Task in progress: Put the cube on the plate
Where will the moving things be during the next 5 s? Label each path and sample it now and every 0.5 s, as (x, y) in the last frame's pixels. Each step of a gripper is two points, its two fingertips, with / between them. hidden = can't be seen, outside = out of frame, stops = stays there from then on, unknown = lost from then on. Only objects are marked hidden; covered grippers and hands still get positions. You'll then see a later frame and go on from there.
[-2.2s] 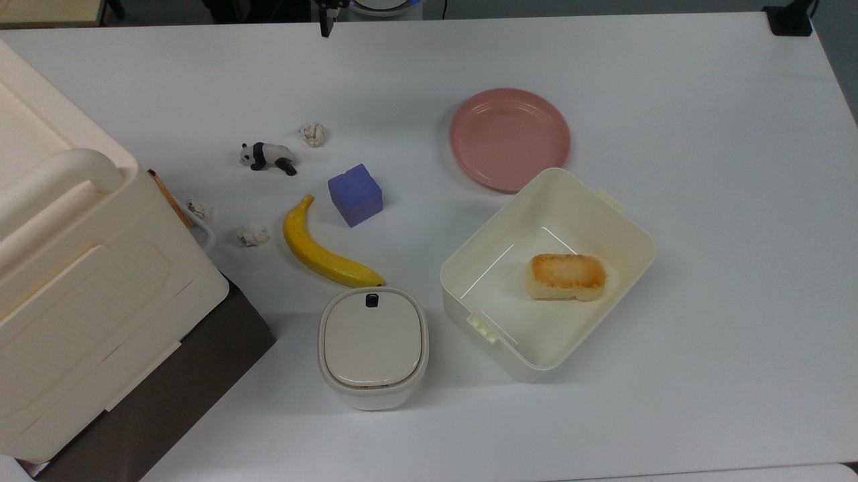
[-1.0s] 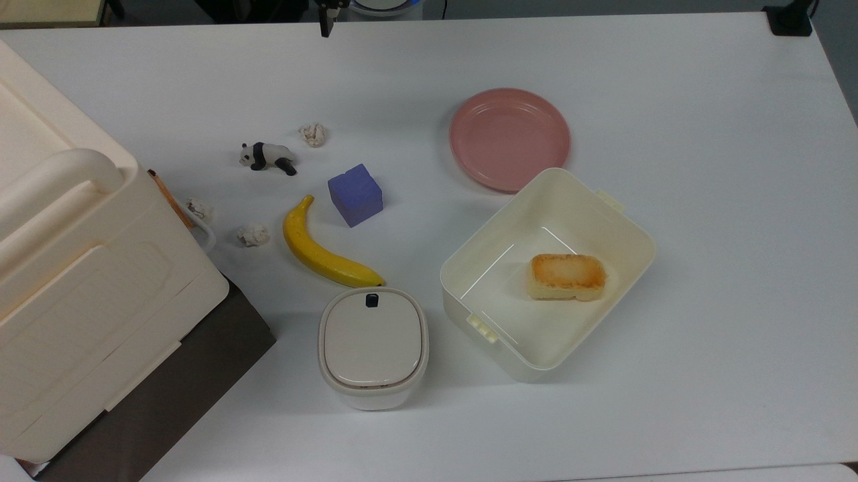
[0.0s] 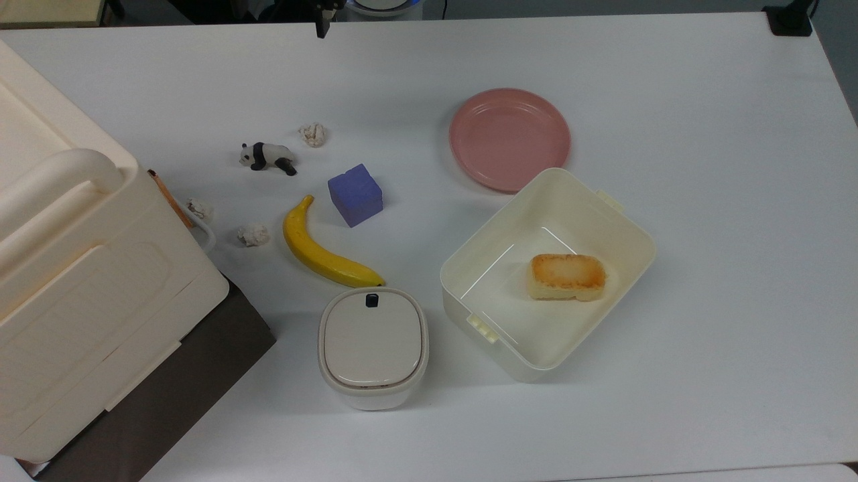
gripper: (245, 17)/(319, 36) (232, 18)/(308, 39) (226, 18)/(303, 40) (239, 25)/(317, 43) (286, 36)/(361, 50) (317, 85)/(384, 93) (328, 136)/(386, 140) (338, 163)/(394, 165) (337, 181)/(392, 187) (326, 186)/(380, 193) (327, 189)/(375, 195)

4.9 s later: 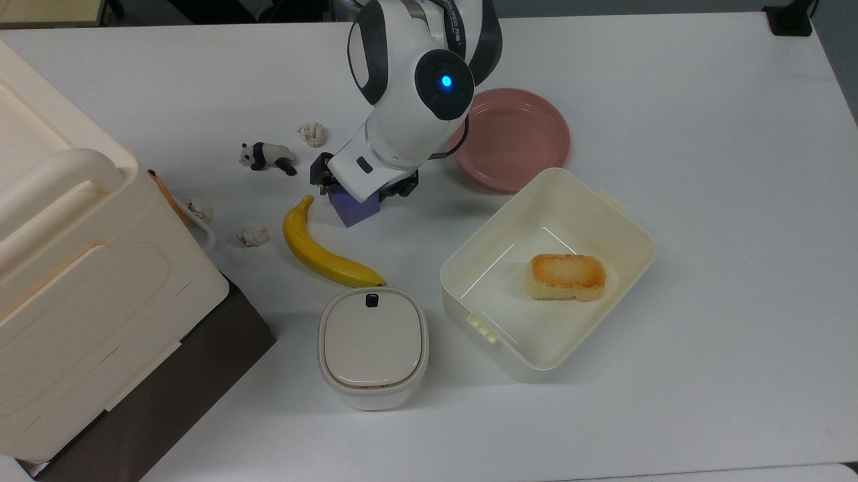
purple cube: (353, 195) (350, 197) (366, 185) (420, 155) (492, 119) (487, 133) stops
gripper: (326, 188)/(376, 194) (331, 191)/(370, 196) (335, 187)/(372, 193) (418, 130)/(452, 132) (484, 104)/(516, 107) (486, 98)/(533, 105) (463, 105)/(518, 120) (337, 42)/(407, 72) outside outside outside

